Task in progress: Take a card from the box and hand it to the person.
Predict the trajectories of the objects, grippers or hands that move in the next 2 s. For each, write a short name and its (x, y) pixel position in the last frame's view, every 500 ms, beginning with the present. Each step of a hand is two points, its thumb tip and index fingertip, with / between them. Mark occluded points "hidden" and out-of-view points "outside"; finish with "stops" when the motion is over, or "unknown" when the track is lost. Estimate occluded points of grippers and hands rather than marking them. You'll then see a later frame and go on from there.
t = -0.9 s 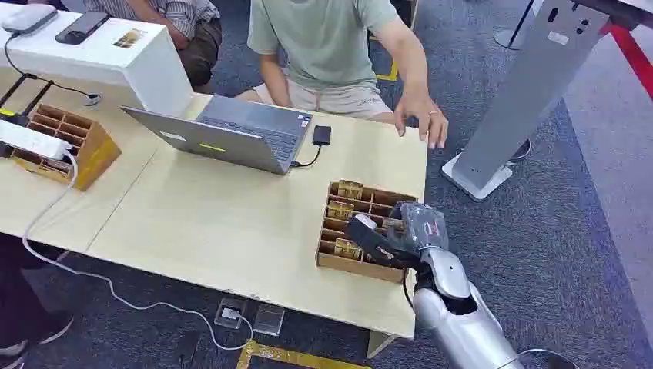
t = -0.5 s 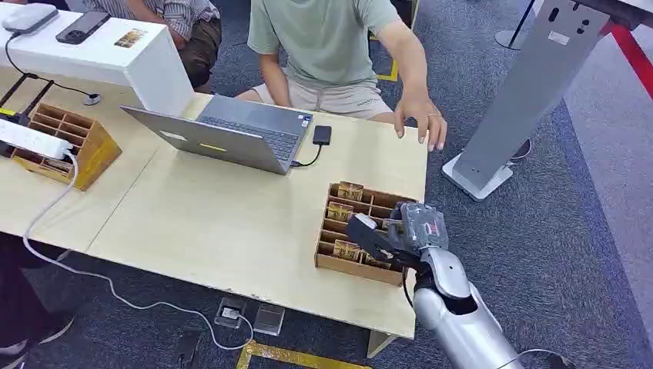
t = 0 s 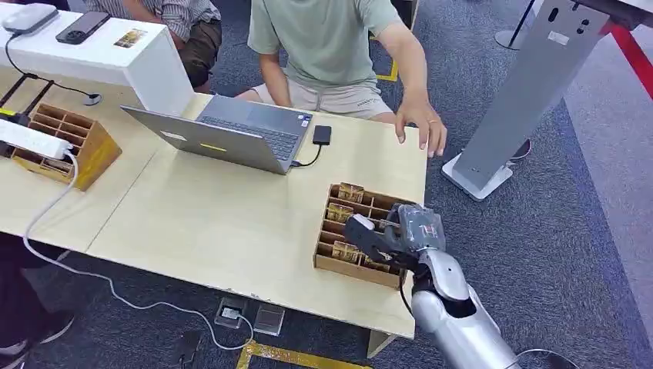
gold patterned card: (393, 229) (409, 211) (420, 188) (427, 163) (434, 137)
robot hand: (389, 234)/(390, 218) (405, 216)/(407, 199) (419, 199)/(422, 171) (431, 182)/(438, 137) (443, 165)/(453, 104)
human hand: (402, 142)/(422, 148) (393, 144)/(411, 152) (388, 141)/(412, 149) (388, 135)/(421, 141) (387, 130)/(430, 132)

